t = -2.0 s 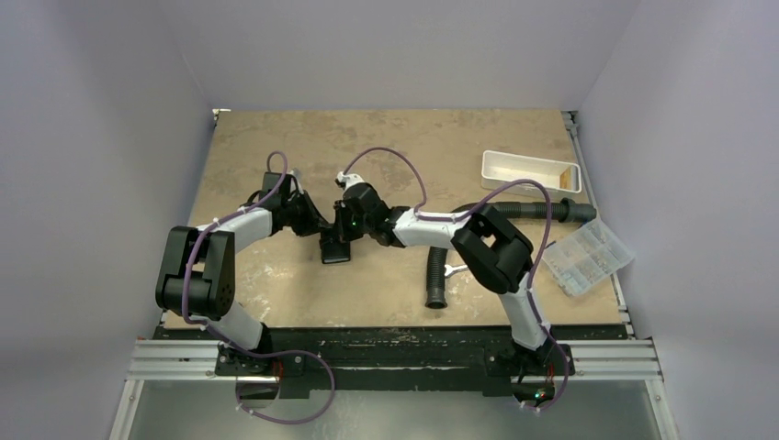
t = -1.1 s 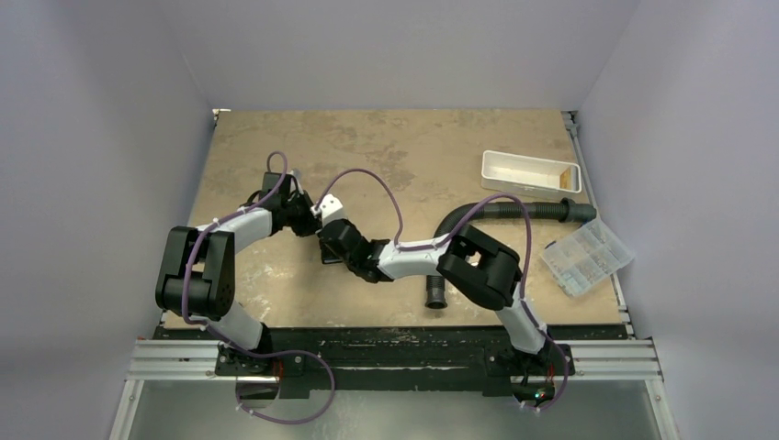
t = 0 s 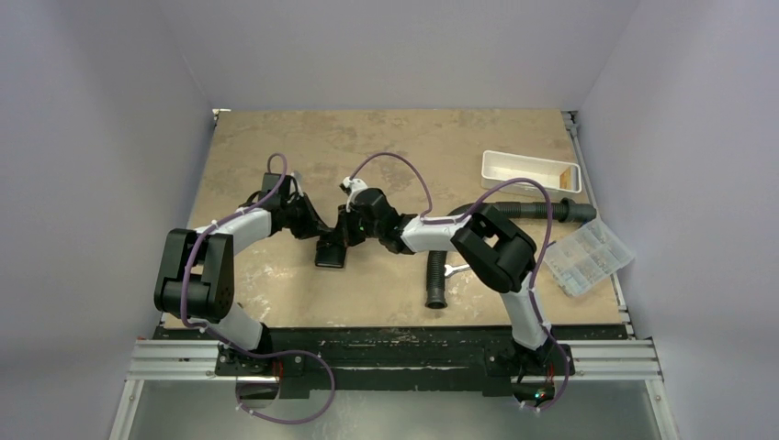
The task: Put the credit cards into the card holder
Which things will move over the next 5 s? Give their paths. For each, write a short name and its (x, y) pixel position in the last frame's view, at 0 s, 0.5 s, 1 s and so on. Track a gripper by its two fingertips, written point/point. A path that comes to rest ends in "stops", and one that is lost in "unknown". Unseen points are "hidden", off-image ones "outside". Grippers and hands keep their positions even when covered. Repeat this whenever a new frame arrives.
black card holder: (331, 250) (331, 250) (331, 250) (330, 246) (320, 251) hidden hidden (313, 253) stops
robot's left gripper: (327, 230)/(328, 230) (327, 230)/(328, 229) (327, 230)/(328, 229) (327, 230)/(328, 230) (325, 231)/(326, 230) (309, 224)/(319, 217) (287, 219)/(299, 210) (303, 239)/(304, 238) (309, 240)/(309, 239) (306, 248)/(307, 247) (307, 251)/(308, 250)
robot's right gripper: (331, 240)/(331, 240) (332, 240)/(332, 240) (330, 242)/(330, 242) (328, 245)/(328, 245) (318, 249)/(318, 249) (319, 248)/(319, 248) (313, 248)/(314, 246) stops

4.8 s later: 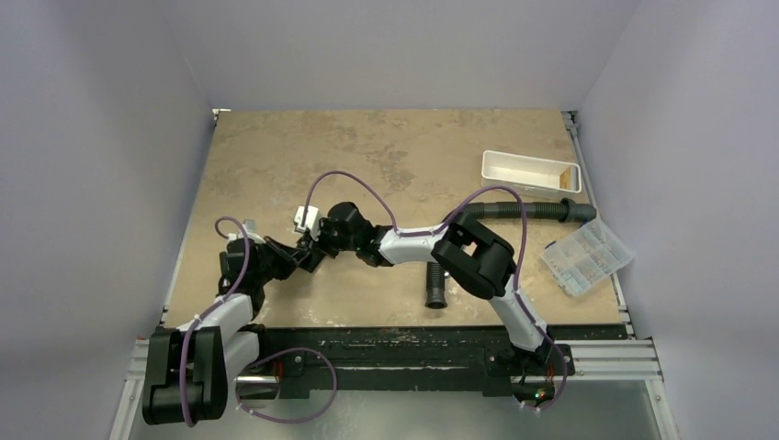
black card holder: (314, 253) (315, 253) (321, 251) (327, 251) stops
robot's left gripper: (307, 254)/(307, 254) (308, 246)/(311, 243) (292, 245)/(304, 232) (304, 239)/(317, 225) (313, 270)/(324, 255) (314, 263)/(328, 247) (325, 266)/(340, 252) (298, 227)/(314, 211) (309, 249)/(324, 232) (313, 249)/(326, 233) (320, 222)/(323, 218)
robot's right gripper: (311, 248)/(311, 248) (314, 254)/(319, 246) (324, 259)/(337, 254) (342, 273)/(353, 272) (347, 232)/(356, 236) (366, 237)/(381, 239) (358, 261)/(371, 266) (338, 251)/(346, 259) (353, 200)/(368, 206) (353, 237)/(367, 239) (330, 245)/(338, 249)

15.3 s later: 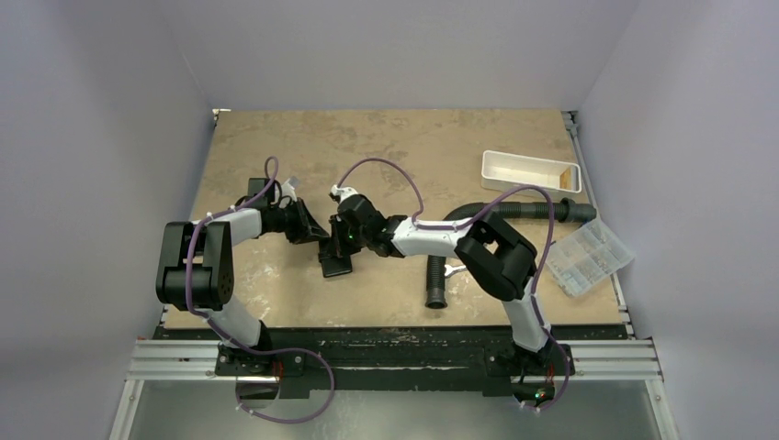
robot's left gripper: (327, 236)/(328, 235) (326, 235)/(327, 234) (327, 236)/(328, 236) (327, 236)/(328, 236) (327, 236)/(328, 236) (327, 236)/(328, 235) (326, 235)/(327, 235) (325, 236)/(326, 235) (325, 234)/(326, 234) (313, 211)/(327, 205) (311, 261)/(336, 249)
robot's right gripper: (337, 253)/(337, 253) (337, 249)/(337, 249) (340, 251)/(340, 251) (336, 254)/(336, 254) (337, 253)/(337, 253) (336, 253)/(336, 253) (336, 254)/(336, 254) (335, 255)/(335, 255) (340, 250)/(361, 236) (337, 230)/(365, 216) (367, 246)/(389, 242)

